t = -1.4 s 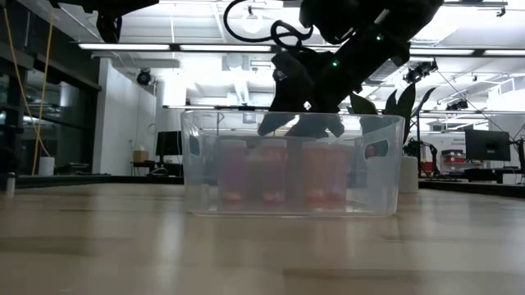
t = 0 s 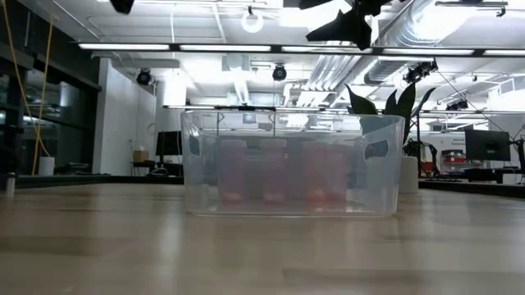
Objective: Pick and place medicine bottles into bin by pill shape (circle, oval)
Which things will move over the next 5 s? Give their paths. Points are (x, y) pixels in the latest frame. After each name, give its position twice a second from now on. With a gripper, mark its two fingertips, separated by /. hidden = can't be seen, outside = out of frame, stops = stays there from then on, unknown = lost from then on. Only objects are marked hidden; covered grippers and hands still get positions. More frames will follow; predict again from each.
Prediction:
amber pill bottle: hidden hidden hidden hidden hidden hidden hidden hidden hidden (7, 56) (125, 70)
robot's left gripper: outside outside outside outside outside outside outside outside outside outside (149, 55)/(142, 47)
robot's right gripper: (300, 10)/(308, 39) (316, 54)/(316, 56) (316, 55)/(316, 55) (317, 56)/(317, 56) (317, 57)/(317, 57) (317, 57)/(317, 57) (319, 60)/(319, 60) stops

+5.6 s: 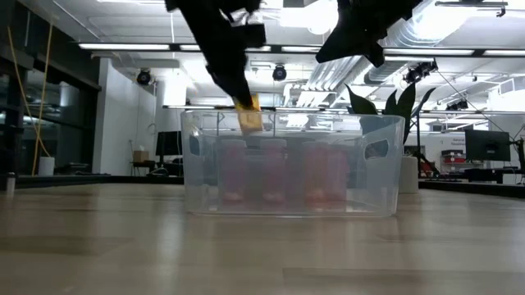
amber pill bottle: (248, 112) (253, 145) (254, 147) (255, 163) (255, 173) stops
robot's left gripper: (247, 105)/(249, 104) (245, 142)/(246, 143) (246, 149)/(247, 150) (247, 145)/(248, 146) (254, 78)/(260, 66) outside outside outside outside stops
robot's right gripper: (318, 60)/(318, 60) (318, 60)/(318, 60) (318, 60)/(318, 60) (318, 60)/(318, 60) (316, 57)/(316, 57) (308, 45)/(308, 45) (301, 25)/(301, 25) outside outside/(428, 31) outside outside

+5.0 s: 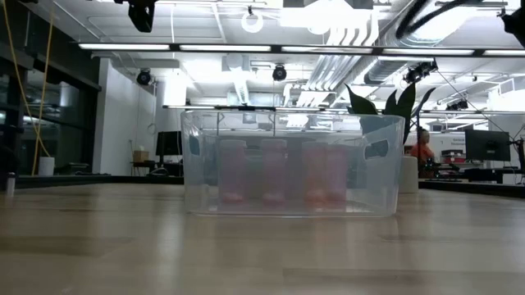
amber pill bottle: hidden hidden (472, 40) (336, 23) (287, 84) (288, 128) (293, 162) stops
robot's left gripper: outside outside outside outside outside outside outside outside outside outside (154, 11)/(154, 11)
robot's right gripper: outside outside outside (317, 6)/(320, 22) (300, 62)/(298, 69) (300, 141)/(294, 143) (300, 156)/(294, 157) (306, 115)/(299, 124) (324, 34)/(327, 59) (333, 20)/(334, 32) (328, 3)/(328, 3)

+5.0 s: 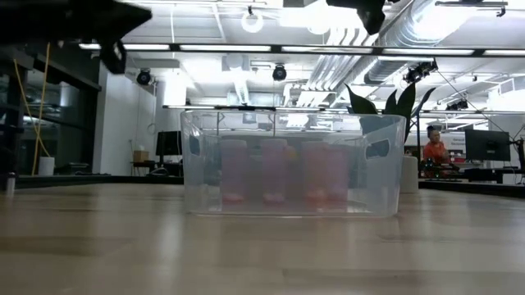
robot's left gripper: (154, 11)/(154, 11) (135, 67)/(135, 67) (131, 63)/(131, 63) (131, 63)/(131, 63) (130, 57)/(130, 57) (130, 57)/(130, 57) (130, 57)/(130, 57) (130, 57)/(130, 57) (132, 59)/(132, 59) (127, 54)/(126, 54) (124, 52)/(124, 52)
robot's right gripper: (328, 3)/(328, 3) outside (397, 12)/(397, 12) (426, 10)/(426, 10) (422, 33)/(422, 33) (415, 66)/(415, 66) (413, 68)/(413, 68) (410, 74)/(410, 74) stops

